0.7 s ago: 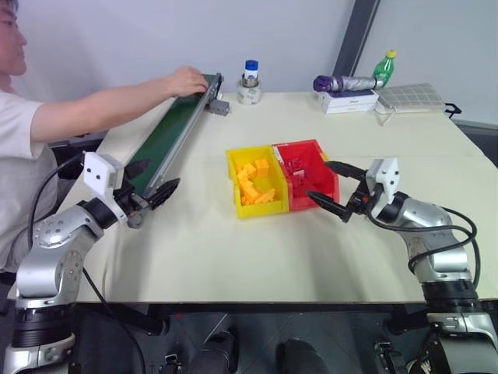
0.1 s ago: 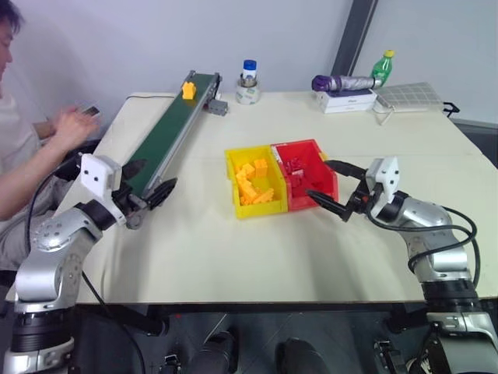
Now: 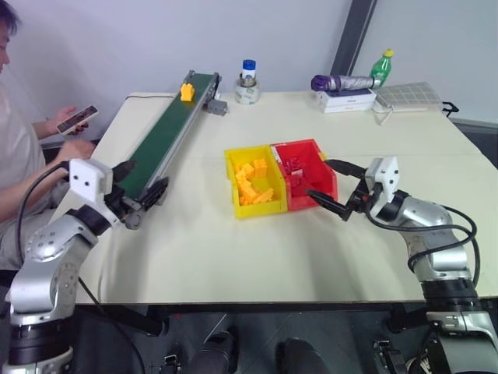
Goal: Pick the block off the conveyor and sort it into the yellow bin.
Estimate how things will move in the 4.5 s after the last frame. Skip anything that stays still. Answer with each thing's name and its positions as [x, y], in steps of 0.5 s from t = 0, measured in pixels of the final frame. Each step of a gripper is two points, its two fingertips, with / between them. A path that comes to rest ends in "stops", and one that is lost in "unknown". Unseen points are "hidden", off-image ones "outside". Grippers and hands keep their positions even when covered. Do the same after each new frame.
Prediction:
yellow toy block: [187, 92] [182, 101] [177, 110] [170, 120] [162, 131] [154, 143] [144, 157] [141, 165] [222, 152] [253, 149]
left gripper: [135, 161]/[168, 178] [105, 172]/[142, 184] [75, 184]/[117, 190] [82, 177]/[122, 183] [88, 172]/[127, 177] [95, 167]/[133, 171] [116, 160]/[150, 165] [128, 163]/[152, 166] [213, 150]/[232, 153] [244, 143]/[262, 149]

